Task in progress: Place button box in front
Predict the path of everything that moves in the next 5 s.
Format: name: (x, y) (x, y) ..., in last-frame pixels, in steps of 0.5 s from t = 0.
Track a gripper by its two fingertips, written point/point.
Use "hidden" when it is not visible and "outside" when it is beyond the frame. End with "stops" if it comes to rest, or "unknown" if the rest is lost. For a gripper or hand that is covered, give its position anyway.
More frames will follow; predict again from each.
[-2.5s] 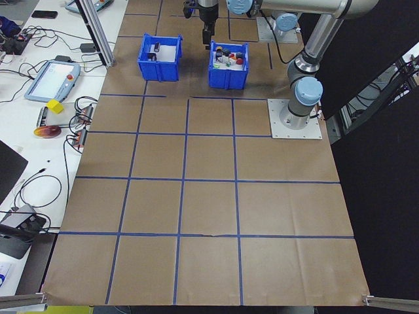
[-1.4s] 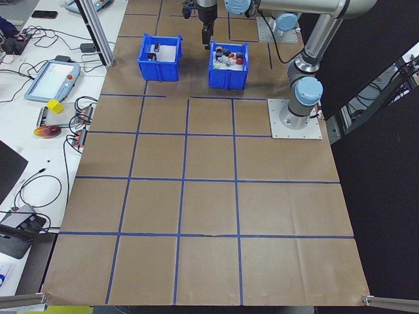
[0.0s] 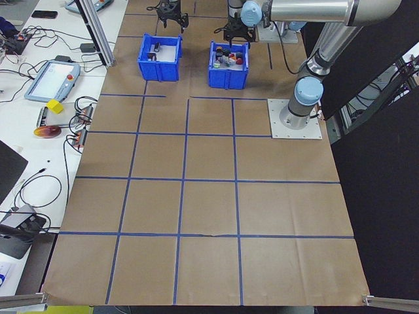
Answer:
blue bin with colorful buttons: (228, 65) (228, 65) (228, 65) (229, 65) (229, 65) (218, 64) (201, 61) (185, 58) (175, 57) (167, 57) (164, 57)
blue bin with white liner and dark parts: (160, 58) (160, 58) (160, 58) (160, 58) (160, 58) (160, 45) (162, 26) (163, 7) (174, 3) (188, 3) (199, 3)
left gripper: (165, 27)/(183, 32) (166, 36)/(184, 39) (168, 45)/(184, 46) (169, 52)/(185, 52) (173, 50)/(181, 51) outside outside outside outside outside outside
right gripper: (230, 46)/(249, 48) (233, 52)/(251, 53) (235, 57)/(253, 58) (238, 61)/(254, 63) (242, 61)/(250, 62) (233, 59)/(239, 60) (217, 56)/(223, 57) (201, 53)/(207, 54) (191, 52)/(197, 53) (183, 52)/(188, 53) (178, 52)/(185, 54)

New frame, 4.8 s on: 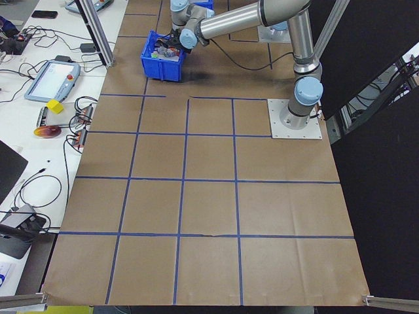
blue bin with white liner and dark parts: (196, 3) (203, 3) (209, 5) (212, 9) (215, 14) (217, 20) (219, 27) (222, 35) (222, 42) (222, 48) (221, 52)
left gripper: outside outside outside (228, 3)/(232, 3) (229, 5)/(234, 5) (232, 11)/(237, 11) (235, 18)/(240, 18) (237, 27)/(242, 27) (236, 34)/(243, 34) (235, 39)/(243, 39) (234, 44)/(244, 44)
right gripper: (178, 52)/(184, 54) (178, 52)/(185, 54) (178, 50)/(187, 52) (176, 42)/(190, 48) (185, 39)/(196, 44) (202, 42)/(206, 40) (210, 45)/(210, 40) (211, 47)/(211, 41) (212, 47)/(212, 42) stops

